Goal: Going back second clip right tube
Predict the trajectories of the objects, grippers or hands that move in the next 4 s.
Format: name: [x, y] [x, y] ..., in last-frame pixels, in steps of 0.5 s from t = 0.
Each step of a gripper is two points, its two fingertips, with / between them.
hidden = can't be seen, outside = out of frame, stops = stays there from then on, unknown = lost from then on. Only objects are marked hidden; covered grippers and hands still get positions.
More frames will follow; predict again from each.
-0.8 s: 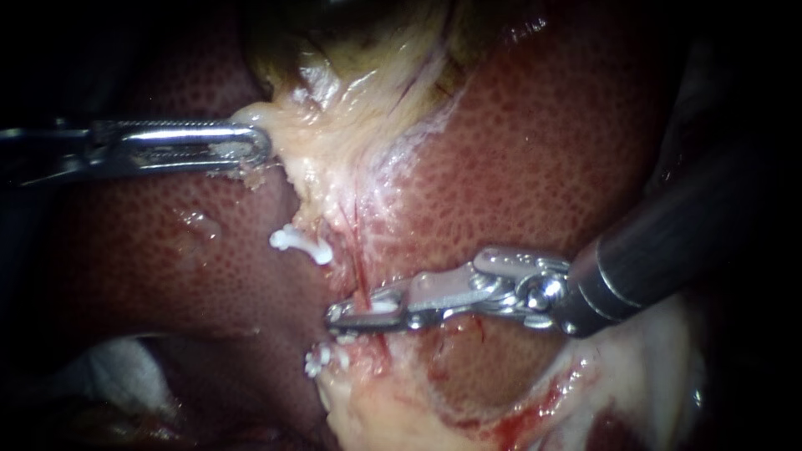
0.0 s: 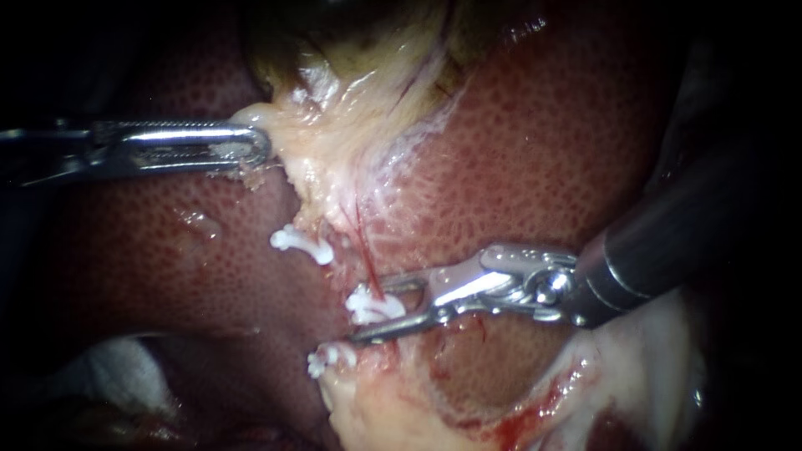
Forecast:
white surgical clip: [376, 302] [431, 288] [401, 295] [380, 298] [379, 296] [380, 297] [380, 297] [393, 298] [407, 299]
white surgical clip: [377, 314] [426, 301] [397, 312] [378, 318] [377, 318] [380, 317] [380, 317] [391, 318] [402, 318]
green gallbladder with fatty neck: [353, 85] [356, 85] [354, 85] [353, 85] [353, 85] [353, 85] [353, 85] [365, 85] [376, 85]
left gripper: [267, 137]/[271, 153] [266, 139]/[268, 155] [266, 138]/[270, 155] [267, 138]/[271, 154] [268, 138]/[271, 155] [266, 139]/[269, 155] [266, 139]/[269, 155] [305, 152]/[308, 168] [344, 164]/[347, 182]
right gripper: [370, 286]/[351, 338] [422, 266]/[410, 326] [380, 279]/[372, 339] [350, 283]/[343, 342] [365, 275]/[357, 333] [431, 252]/[434, 309] [480, 224]/[485, 296] stops

